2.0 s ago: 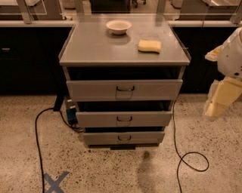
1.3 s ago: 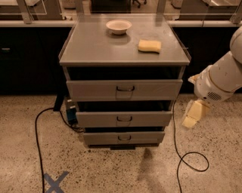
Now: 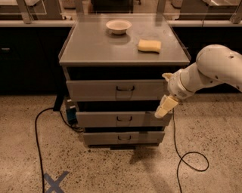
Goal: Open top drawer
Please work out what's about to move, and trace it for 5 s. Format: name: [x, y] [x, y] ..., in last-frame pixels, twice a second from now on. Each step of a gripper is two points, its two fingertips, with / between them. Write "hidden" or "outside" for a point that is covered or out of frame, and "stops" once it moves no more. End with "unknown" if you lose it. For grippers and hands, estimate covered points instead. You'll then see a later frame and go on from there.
robot gripper with yellow fingers: [163, 75]/[158, 116] [157, 75]/[152, 115] [147, 75]/[144, 113] [141, 76]/[139, 112] [138, 77]/[137, 110] [137, 77]/[137, 109] [135, 77]/[135, 107] [138, 85]/[140, 115] [138, 85]/[140, 116] [136, 78]/[137, 112] [129, 70]/[132, 106]

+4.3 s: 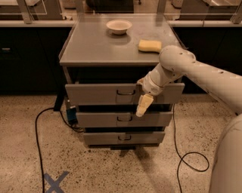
gray drawer with black handle: [125, 82] [125, 82] [125, 82] [125, 82] [125, 82] [125, 84] [125, 84] [125, 86] [125, 89] [125, 91] [126, 94]
robot gripper with yellow fingers: [137, 82]/[139, 115] [131, 72]/[134, 108] [126, 71]/[129, 104] [124, 74]/[128, 104] [125, 80]/[130, 109] [125, 83]/[130, 111] [125, 84]/[129, 113] [123, 85]/[131, 119] [122, 89]/[130, 123] [122, 93]/[131, 128] [124, 100]/[134, 135]

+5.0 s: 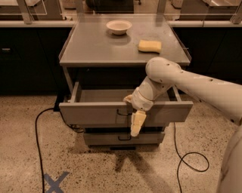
gray drawer with black handle: [126, 94] [126, 95] [126, 96] [126, 98] [126, 102] stops
robot gripper with yellow fingers: [124, 100]/[134, 135] [122, 98]/[131, 131] [121, 100]/[130, 132] [122, 102]/[131, 134] [121, 104]/[131, 136] [120, 106]/[131, 138] [122, 112]/[134, 143] [124, 114]/[137, 145] [123, 109]/[136, 141] [123, 107]/[136, 139] [125, 109]/[137, 142]

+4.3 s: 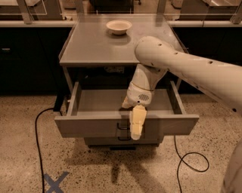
gray drawer with black handle: [126, 102] [126, 102] [126, 102] [126, 102] [126, 102] [126, 103] [126, 106] [126, 106] [127, 107] [127, 113] [127, 118]
robot gripper with yellow fingers: [123, 106]/[135, 138] [124, 108]/[137, 141] [126, 111]/[138, 144] [127, 112]/[140, 147] [128, 112]/[141, 147] [128, 114]/[142, 149] [128, 118]/[143, 153] [128, 118]/[142, 153] [128, 120]/[142, 156] [128, 128]/[143, 163] [127, 136]/[144, 170]

